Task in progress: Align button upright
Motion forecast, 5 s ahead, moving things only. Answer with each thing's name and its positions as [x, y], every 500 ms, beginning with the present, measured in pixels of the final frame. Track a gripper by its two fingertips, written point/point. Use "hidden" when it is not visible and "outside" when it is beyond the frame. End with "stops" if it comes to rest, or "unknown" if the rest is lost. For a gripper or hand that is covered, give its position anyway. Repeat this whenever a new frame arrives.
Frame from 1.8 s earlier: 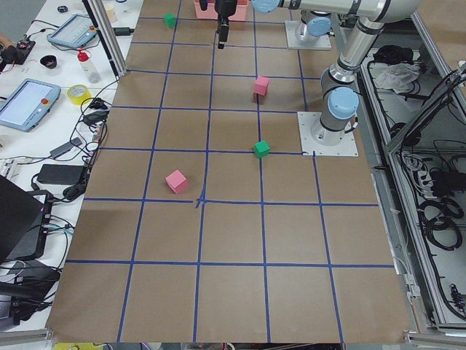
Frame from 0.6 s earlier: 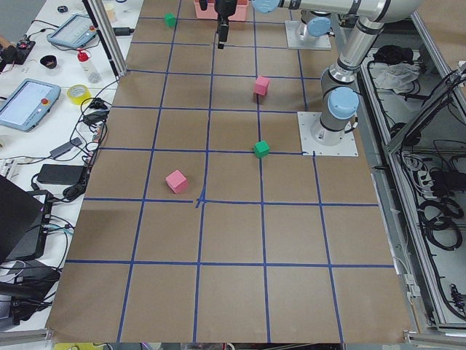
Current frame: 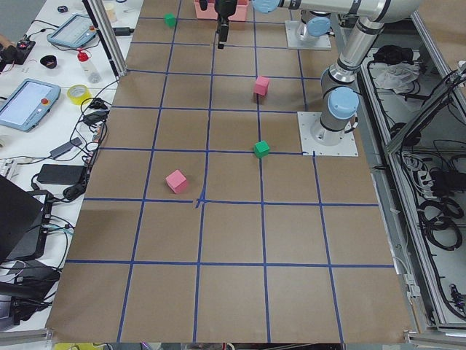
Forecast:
robot's right gripper: outside outside outside outside outside [223, 1]/outside [224, 6]/outside [226, 10]/[227, 1] [227, 11]/[228, 3] [227, 9]/[227, 5] outside

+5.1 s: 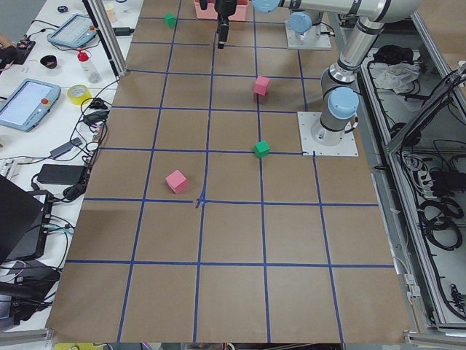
yellow-capped push button: hidden hidden hidden [191, 21] [191, 43] [191, 65] [192, 71] [193, 73] stops
robot's left gripper: [220, 49]/[219, 36] [220, 49]/[219, 36] [220, 49]/[219, 36] [221, 49]/[219, 36] [221, 49]/[219, 36] [220, 49]/[219, 36] [221, 50]/[219, 36] [220, 50]/[219, 36] [219, 50]/[218, 37] [212, 55]/[211, 41] [206, 67]/[204, 53]
robot's right gripper: outside outside outside [198, 30]/[197, 25] [199, 56]/[198, 51] [199, 72]/[199, 67] [199, 75]/[199, 70] [201, 77]/[201, 70] [202, 73]/[201, 61] [207, 53]/[204, 42] [216, 23]/[212, 12]

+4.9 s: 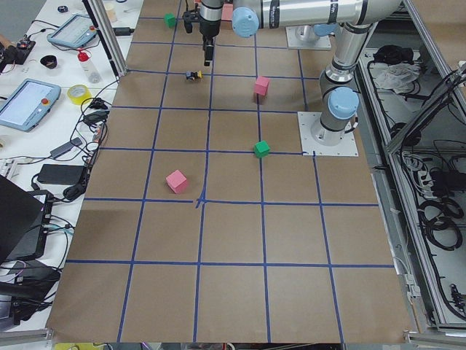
robot's left gripper: [207, 66]/[205, 52] [201, 72]/[199, 58] [200, 76]/[198, 63] [202, 76]/[201, 64] [206, 80]/[206, 69] [204, 80]/[206, 70] [201, 79]/[203, 69] [200, 80]/[201, 70] [198, 81]/[199, 72] [197, 81]/[198, 73] [195, 77]/[196, 71]
robot's right gripper: [215, 26]/[211, 15] [225, 10]/outside [220, 4]/outside outside outside outside stops

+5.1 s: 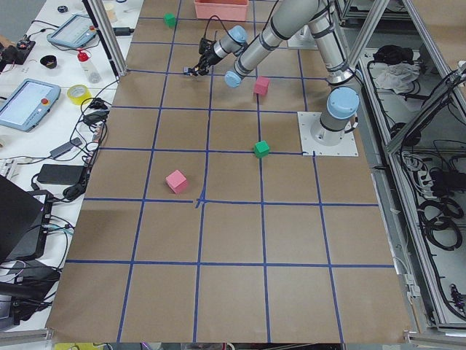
yellow-capped push button: [191, 71] hidden hidden hidden hidden hidden hidden hidden [210, 68] stops
robot's left gripper: [194, 76]/[195, 70] [196, 71]/[196, 66] [210, 64]/[207, 58] [214, 57]/[208, 53] [213, 62]/[206, 60] [214, 64]/[208, 62] [216, 64]/[201, 59] [210, 64]/[198, 53] [211, 63]/[208, 49] [223, 51]/[224, 37] [223, 48]/[226, 34]

